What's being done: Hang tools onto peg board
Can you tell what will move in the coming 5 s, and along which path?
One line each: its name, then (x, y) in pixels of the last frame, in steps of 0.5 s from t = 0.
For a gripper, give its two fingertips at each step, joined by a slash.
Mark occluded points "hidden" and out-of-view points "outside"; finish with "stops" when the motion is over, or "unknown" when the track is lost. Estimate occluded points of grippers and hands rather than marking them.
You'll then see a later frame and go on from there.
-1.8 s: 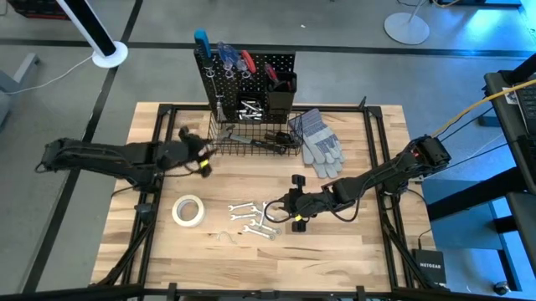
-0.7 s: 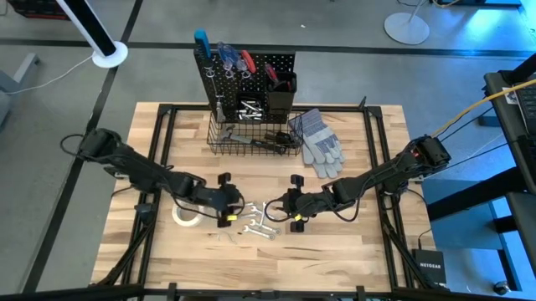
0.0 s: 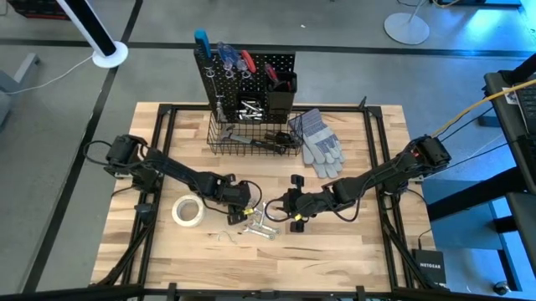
robot's left gripper: (240, 199)/(241, 206) (237, 204)/(237, 204) (239, 205)/(239, 205) (239, 204)/(239, 205) (240, 204)/(240, 205) (238, 202)/(238, 208) (225, 198)/(225, 203) (223, 196)/(224, 201) (223, 196)/(224, 201) (223, 196)/(224, 201) (227, 199)/(228, 206)
robot's right gripper: (276, 207)/(277, 200) (278, 215)/(279, 208) (271, 215)/(271, 208) (265, 210)/(265, 203) (266, 211)/(265, 199) (263, 209)/(262, 196) (252, 202)/(253, 195) (253, 200)/(253, 200) (250, 201)/(250, 200) (254, 203)/(254, 202) (254, 203)/(254, 202)

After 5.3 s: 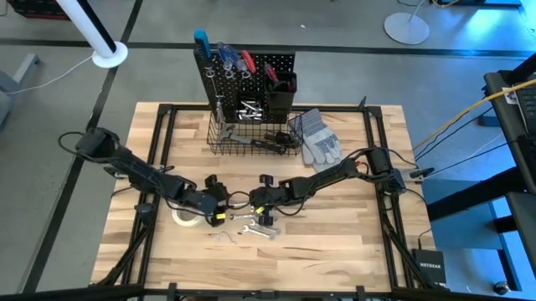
small silver wrench: (240, 205) (240, 205) (240, 205) (235, 199) (224, 178) (212, 140) (205, 129) (208, 127) (212, 125) (216, 124) (220, 124)
robot's left gripper: (232, 197)/(234, 206) (235, 201)/(236, 208) (234, 203)/(234, 204) (230, 198)/(230, 199) (225, 179)/(226, 181) (206, 138)/(207, 139) (200, 129)/(201, 130) (202, 131)/(202, 132) (205, 127)/(207, 129) (209, 125)/(211, 127) (215, 129)/(219, 135)
robot's right gripper: (254, 203)/(254, 202) (254, 203)/(255, 202) (254, 202)/(254, 201) (270, 200)/(270, 199) (301, 202)/(301, 201) stops

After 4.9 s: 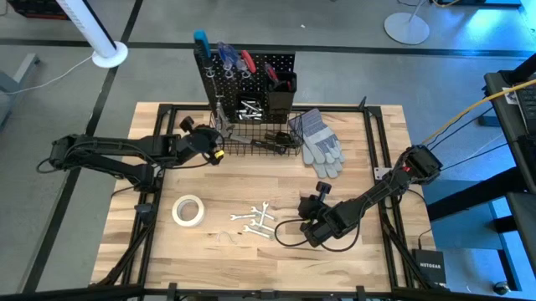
robot's left gripper: (215, 129)/(218, 133) (214, 129)/(220, 137) (214, 133)/(219, 140) (215, 126)/(221, 133) (216, 116)/(222, 122) (216, 108)/(222, 114) (217, 106)/(224, 113) (215, 119)/(219, 128) (215, 117)/(219, 125) (214, 113)/(219, 121) (213, 108)/(218, 116)

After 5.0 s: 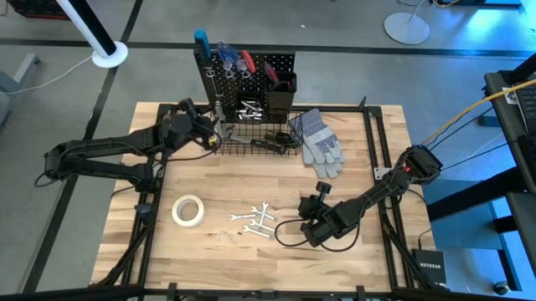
robot's left gripper: (213, 108)/(218, 116) (212, 105)/(217, 113) (211, 104)/(216, 112) (215, 112)/(220, 121) (211, 133)/(215, 141) (224, 162)/(225, 170) (225, 198)/(225, 207) (242, 212)/(242, 220) (247, 208)/(248, 216) (246, 209)/(247, 216) (246, 213)/(246, 214)

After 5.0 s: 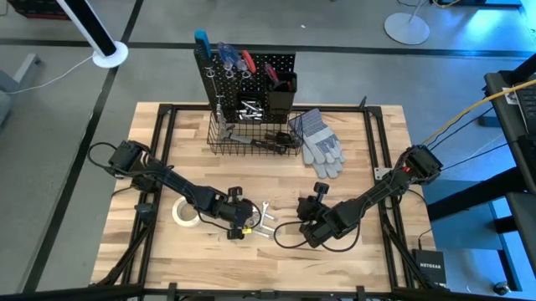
robot's left gripper: (246, 213)/(246, 214) (246, 213)/(246, 214) (247, 212)/(247, 212) (249, 213)/(250, 217) (248, 210)/(248, 216) (248, 211)/(248, 211) (245, 210)/(245, 210) (245, 207)/(245, 207) (255, 208)/(254, 212) (266, 208)/(261, 214) (265, 210)/(266, 219)
robot's right gripper: (299, 199)/(299, 198) (299, 199)/(299, 198) (294, 202)/(294, 201) (294, 203)/(294, 201) (294, 203)/(294, 202) (294, 203)/(294, 202) (289, 205)/(290, 204) (285, 207)/(285, 206) (276, 212)/(277, 209) (288, 216)/(288, 210) (296, 212)/(297, 206)

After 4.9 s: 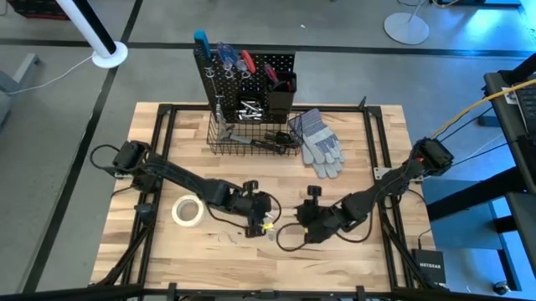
robot's left gripper: (266, 207)/(266, 215) (261, 213)/(264, 221) (261, 212)/(265, 219) (260, 212)/(260, 213) (260, 212)/(260, 212) (259, 215)/(259, 215) (258, 214)/(258, 214) (259, 214)/(259, 215) (261, 214)/(261, 215) (262, 215)/(262, 215) (260, 210)/(260, 213)
robot's right gripper: (294, 214)/(295, 208) (298, 209)/(299, 204) (297, 209)/(298, 204) (297, 209)/(298, 203) (295, 209)/(296, 204) (278, 216)/(279, 209) (273, 220)/(273, 210) (272, 217)/(272, 215) stops

